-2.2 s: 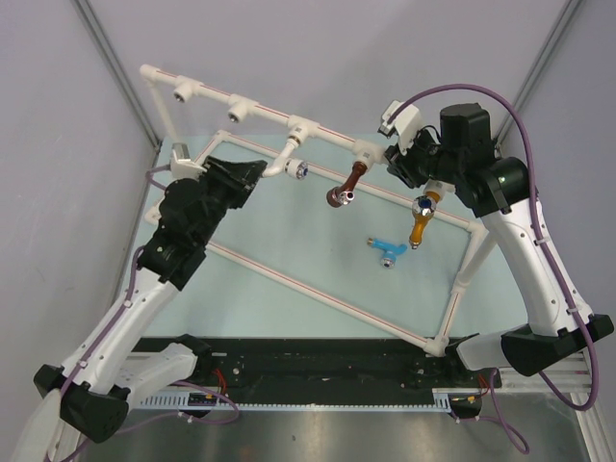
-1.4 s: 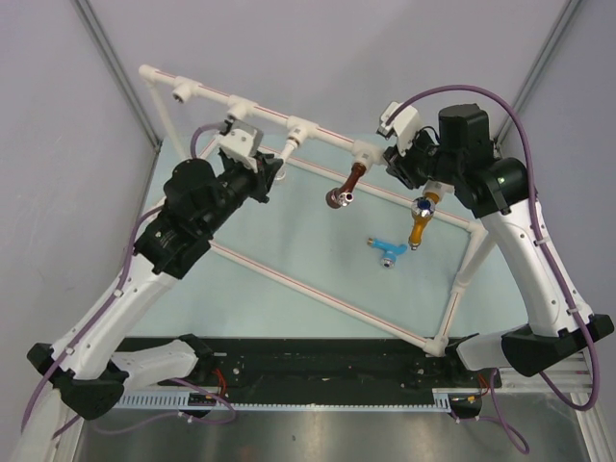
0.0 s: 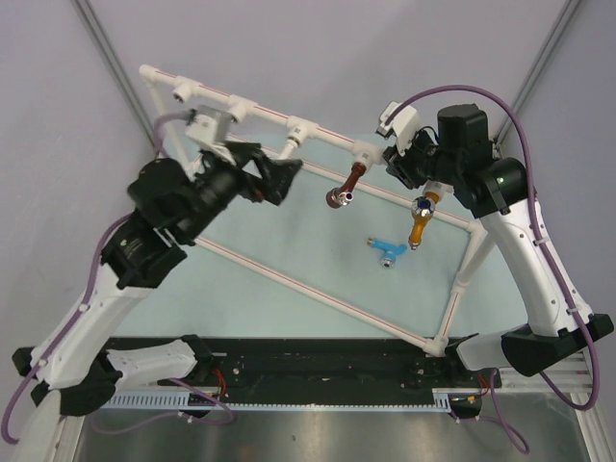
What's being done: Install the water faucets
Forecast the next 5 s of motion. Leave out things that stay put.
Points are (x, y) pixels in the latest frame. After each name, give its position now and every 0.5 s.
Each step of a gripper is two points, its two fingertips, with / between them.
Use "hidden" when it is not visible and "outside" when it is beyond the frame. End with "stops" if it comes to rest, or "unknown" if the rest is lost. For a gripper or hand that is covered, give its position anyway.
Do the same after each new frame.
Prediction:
robot's left gripper: (263, 146)/(301, 160) (256, 178)/(275, 163) (278, 175)/(286, 163) (281, 176)/(287, 168) (274, 175)/(289, 180) (270, 174)/(281, 187) (263, 165)/(283, 193) (237, 156)/(279, 177) (238, 160)/(273, 170) (263, 163)/(286, 176) (274, 171)/(279, 178)

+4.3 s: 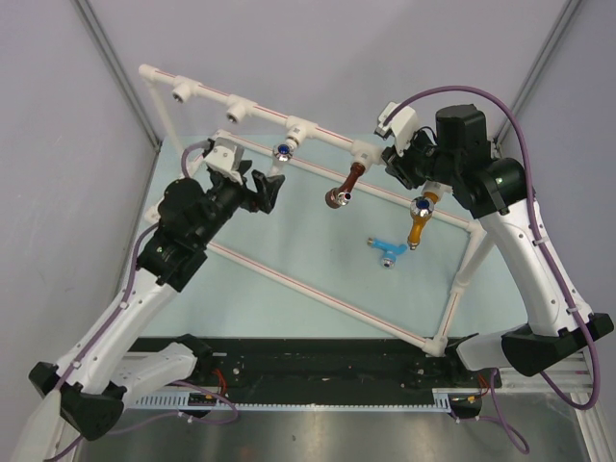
robot's left gripper: (252, 162)/(282, 175) (275, 170)/(282, 176) (270, 170)/(274, 178) (258, 158)/(284, 195) (208, 155)/(246, 158) (244, 183)/(253, 160) (270, 181)/(271, 163) (267, 167)/(267, 163) (271, 159)/(277, 160) (281, 166)/(286, 172) (286, 164)/(302, 194)

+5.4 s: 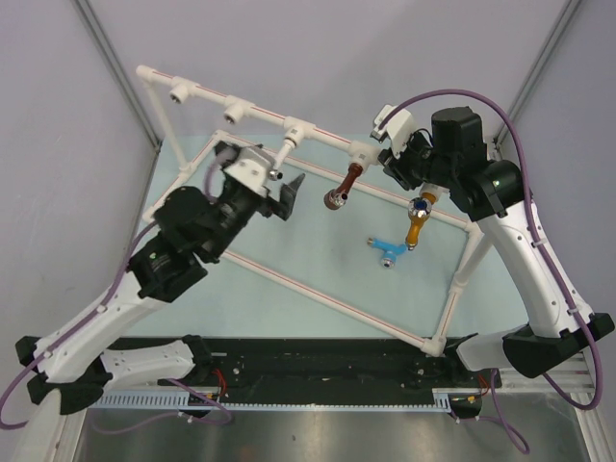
robot's left gripper: (264, 146)/(303, 172) (242, 167)/(259, 152) (283, 180)/(286, 168) (283, 181)/(285, 179) (269, 181)/(275, 185) (263, 169)/(277, 191) (218, 146)/(264, 176) (220, 172)/(237, 155) (258, 187)/(256, 163) (264, 177)/(261, 164) (257, 167)/(258, 160)

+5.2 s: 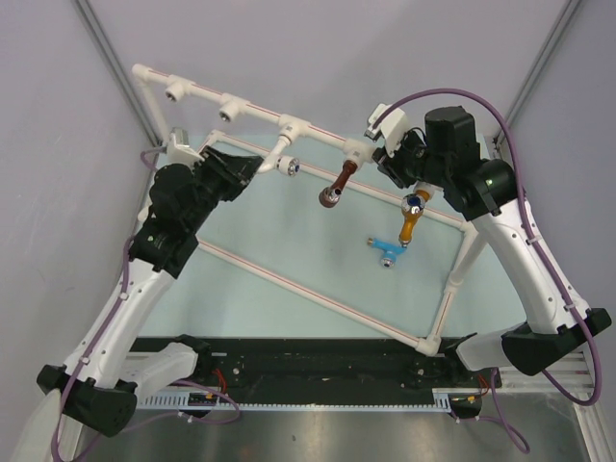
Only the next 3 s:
robot's left gripper: (253, 164)/(258, 158) (248, 151)/(254, 153) (204, 145)/(244, 156) (180, 163)/(225, 170) (142, 174)/(191, 175) (67, 202)/(120, 191) (55, 210)/(105, 194)
robot's right gripper: (381, 166)/(389, 155) (382, 168)/(390, 156) (382, 167)/(390, 156) (382, 165)/(412, 143) (435, 138)/(485, 127) (498, 150)/(552, 157) (526, 159)/(581, 175)

